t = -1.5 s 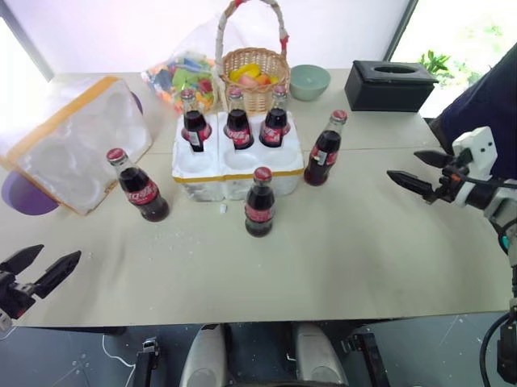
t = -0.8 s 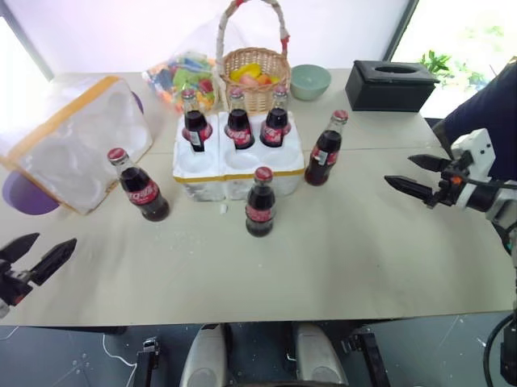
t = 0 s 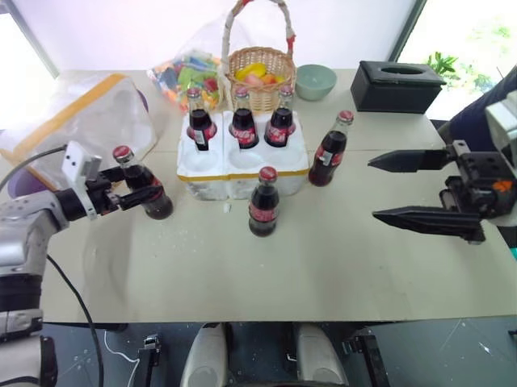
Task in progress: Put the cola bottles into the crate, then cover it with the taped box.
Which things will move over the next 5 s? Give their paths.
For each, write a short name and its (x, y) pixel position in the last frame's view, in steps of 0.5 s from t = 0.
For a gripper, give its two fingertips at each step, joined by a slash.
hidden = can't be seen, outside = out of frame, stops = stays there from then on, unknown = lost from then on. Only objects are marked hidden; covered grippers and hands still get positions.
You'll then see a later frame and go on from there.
glass cola bottle: (144, 185) (150, 137) (156, 89) (196, 134) (197, 147) (191, 148) stops
glass cola bottle: (263, 204) (266, 204) (270, 203) (270, 203) (264, 204) (260, 205) (260, 207) (260, 142) (246, 124) (244, 140) (236, 146)
white foam box with yellow tape: (78, 142) (83, 139) (87, 137) (87, 137) (79, 140) (74, 143) (74, 143) (66, 145) (72, 142) (75, 141) (71, 143)
left gripper: (139, 165)/(162, 188) (153, 125)/(178, 146) (168, 85)/(193, 104) (202, 130)/(222, 152) (178, 112)/(193, 138) (175, 141)/(183, 174) (193, 175)/(200, 211) (174, 174)/(187, 207) (176, 170)/(191, 202) (190, 167)/(205, 200) (212, 160)/(224, 191)
right gripper: (368, 164)/(372, 214) (359, 160)/(358, 206) (351, 157)/(345, 198) (341, 163)/(329, 199) (331, 186)/(316, 220) (304, 195)/(289, 225) (270, 196)/(256, 219) (260, 137)/(241, 158) (259, 122)/(238, 139) (283, 141)/(261, 167) (352, 156)/(322, 166)

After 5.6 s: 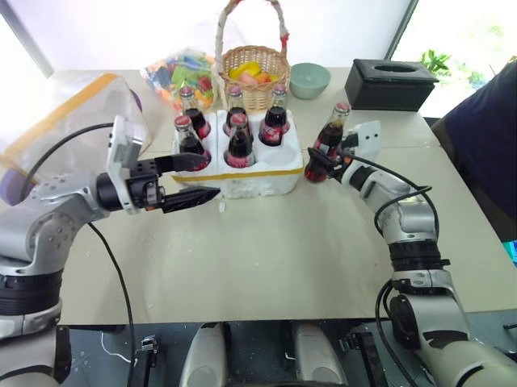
glass cola bottle: (326, 145) (331, 95) (282, 129) (274, 143) (277, 142) (278, 142) (276, 142) (275, 142) (277, 142) (279, 142) hidden
white foam box with yellow tape: (73, 143) (65, 145) (67, 143) (68, 143) (71, 141) (81, 130) (118, 88) (154, 47) (198, 66) (222, 101) (233, 115)
left gripper: (208, 159)/(221, 190) (202, 159)/(216, 191) (192, 158)/(206, 190) (133, 161)/(150, 191) (68, 176)/(82, 193) (38, 179)/(52, 186) (61, 131)/(72, 140) (84, 84)/(91, 95) (120, 84)/(125, 94) (144, 100)/(147, 108) (152, 119)/(156, 133)
right gripper: (330, 140)/(308, 149) (328, 94)/(304, 106) (289, 126)/(267, 141) (312, 126)/(290, 152) (341, 120)/(320, 149) (365, 118)/(343, 147) (371, 131)/(347, 159) (376, 145)/(352, 171) stops

